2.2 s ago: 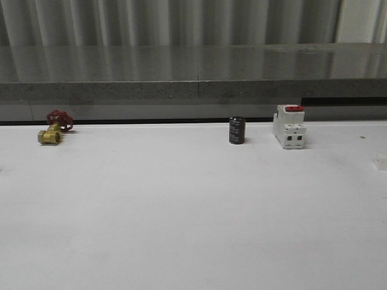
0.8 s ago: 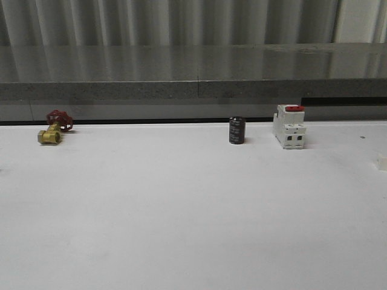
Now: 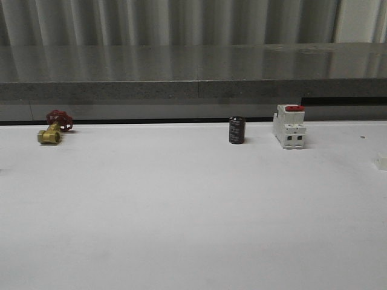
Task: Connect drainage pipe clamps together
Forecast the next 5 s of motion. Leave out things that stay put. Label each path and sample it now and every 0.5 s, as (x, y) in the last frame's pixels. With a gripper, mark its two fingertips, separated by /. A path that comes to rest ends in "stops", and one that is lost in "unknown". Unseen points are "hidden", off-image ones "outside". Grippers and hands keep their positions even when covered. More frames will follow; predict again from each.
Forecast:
robot's left gripper: outside outside outside outside outside (50, 172)/(61, 171) (59, 177)/(83, 173) (57, 106)/(63, 105) outside outside outside

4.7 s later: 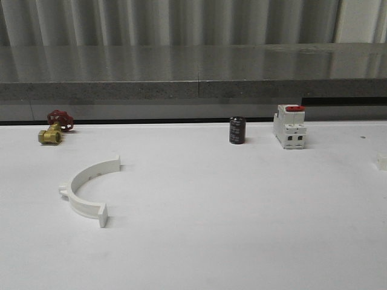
white half-ring pipe clamp: (386, 185) (386, 185) (386, 185) (386, 185) (386, 185) (386, 185) (386, 163) (386, 136) (304, 132) (235, 153) (166, 175)
robot's right gripper: outside outside outside outside outside outside outside outside (331, 136)/(350, 137) (236, 154)/(252, 154) (180, 172)/(194, 171)

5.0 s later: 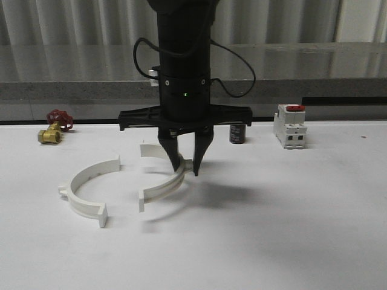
white half-ring pipe clamp: (166, 175) (142, 185) (137, 188) (135, 190) (133, 192) stops
robot's right gripper: (180, 172)/(194, 171) (159, 183)/(173, 183) (154, 186)/(168, 186) (149, 189)/(165, 191) (143, 176)/(170, 177) (193, 115)/(193, 115) (317, 90)/(317, 90) outside outside outside outside

